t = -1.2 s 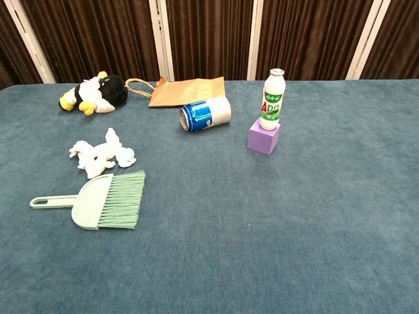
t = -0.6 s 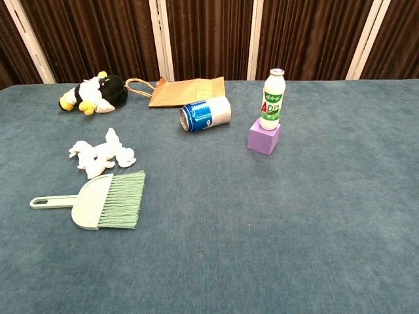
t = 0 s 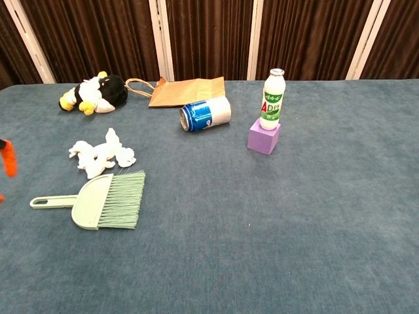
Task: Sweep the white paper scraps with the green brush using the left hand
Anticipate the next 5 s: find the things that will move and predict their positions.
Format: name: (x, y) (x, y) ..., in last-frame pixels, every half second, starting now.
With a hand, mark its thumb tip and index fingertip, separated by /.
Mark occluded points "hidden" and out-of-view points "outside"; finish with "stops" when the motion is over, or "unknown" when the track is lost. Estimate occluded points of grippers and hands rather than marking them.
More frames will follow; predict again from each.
green brush: (97, 201) (97, 201) (97, 201) (107, 195) (137, 146) (140, 143) (49, 126) (43, 119) (51, 131) (21, 137) (39, 121)
white paper scrap: (96, 165) (96, 165) (96, 165) (96, 165) (96, 165) (96, 165) (92, 165) (90, 165) (71, 166) (40, 165) (22, 158)
long white paper scrap: (109, 145) (109, 145) (109, 145) (109, 145) (109, 145) (109, 145) (105, 143) (105, 143) (101, 142) (96, 143) (100, 149)
small white paper ball: (125, 157) (125, 157) (125, 157) (125, 157) hidden (125, 157) (108, 154) (100, 152) hidden hidden (66, 178)
left robot hand: (2, 198)/(12, 175) (48, 205)/(57, 188) (59, 211)/(65, 194) (64, 190)/(71, 175) (97, 141)/(102, 126) (107, 135)/(111, 124) outside (27, 117)/(32, 104) outside outside outside

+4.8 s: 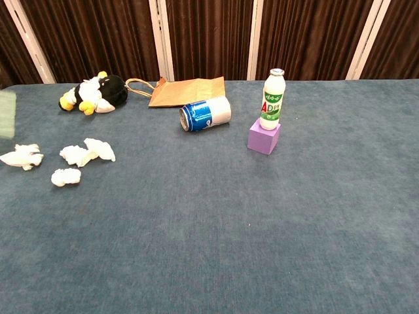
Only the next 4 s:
green brush: (3, 114) (94, 131) (69, 150) (1, 111) (37, 114) (69, 175) (9, 130) (18, 132) (43, 188)
white paper scrap: (23, 157) (20, 160) (20, 160) (20, 160) (20, 160) (20, 160) hidden (5, 156) (5, 156)
long white paper scrap: (100, 149) (100, 149) hidden (54, 163) (56, 165) (56, 165) (34, 161) (27, 158) (27, 158)
small white paper ball: (66, 177) (65, 179) (65, 179) (59, 179) (65, 179) hidden (37, 175) (46, 175) hidden
left robot hand: outside (59, 128)/(63, 116) (33, 146)/(37, 134) outside (0, 114)/(2, 99) (30, 172)/(37, 158) outside outside (0, 183)/(5, 166)

